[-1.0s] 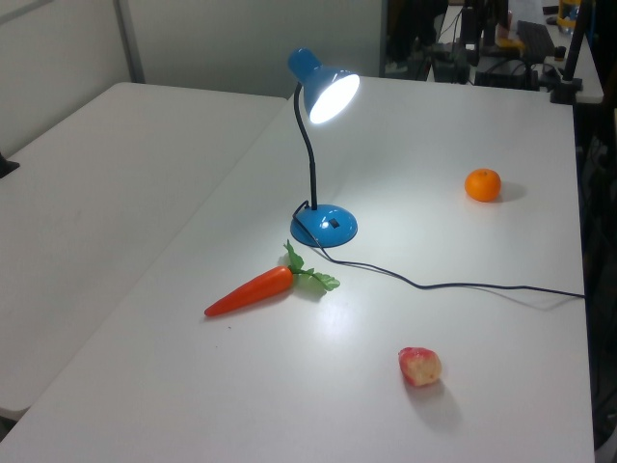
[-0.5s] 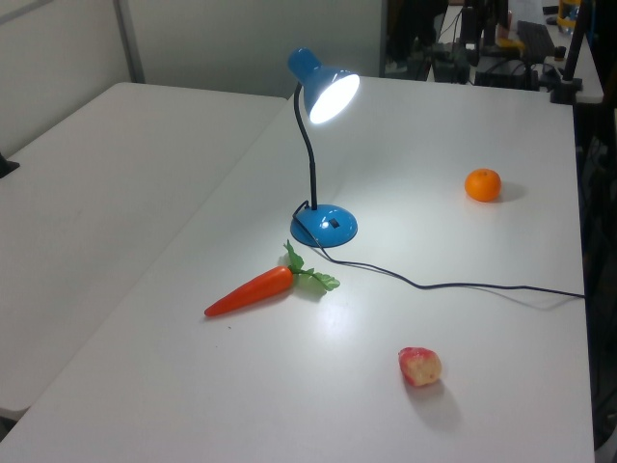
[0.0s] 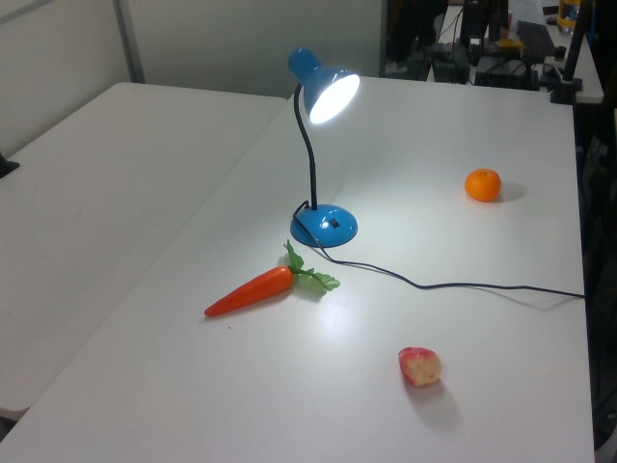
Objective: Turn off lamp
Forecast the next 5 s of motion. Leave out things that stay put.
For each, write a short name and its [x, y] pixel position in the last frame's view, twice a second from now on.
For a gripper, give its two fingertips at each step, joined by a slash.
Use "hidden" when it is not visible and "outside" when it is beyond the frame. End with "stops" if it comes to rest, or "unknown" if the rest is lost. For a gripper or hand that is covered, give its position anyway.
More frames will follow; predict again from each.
gripper: [495, 41]/[479, 56] [497, 43]/[481, 56] [496, 50]/[487, 58] [492, 57]/[491, 58] [483, 77]/[482, 77] [462, 103]/[462, 103] [444, 118]/[443, 118] [420, 137]/[420, 137] [398, 158]/[397, 158] [379, 177]/[379, 177] [368, 187]/[368, 187]

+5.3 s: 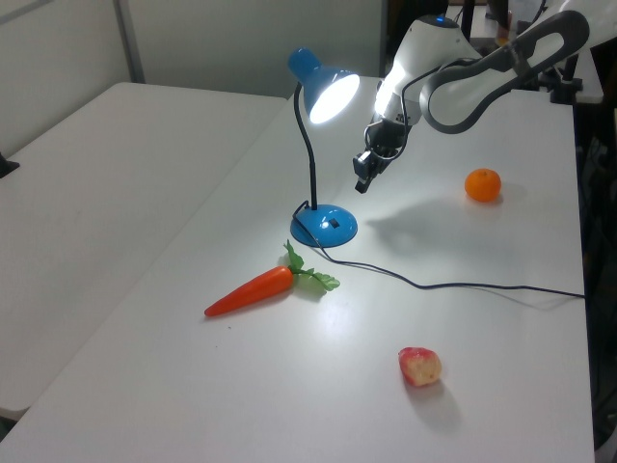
gripper: [360, 191]/[360, 191] [352, 202]/[352, 202] [346, 216]/[346, 216] [338, 221]/[338, 221] [328, 223]/[328, 223] [328, 223]/[328, 224] [328, 231]/[328, 231] [329, 232]/[329, 232] [365, 223]/[364, 224] [407, 186]/[404, 190] [454, 120]/[443, 136]

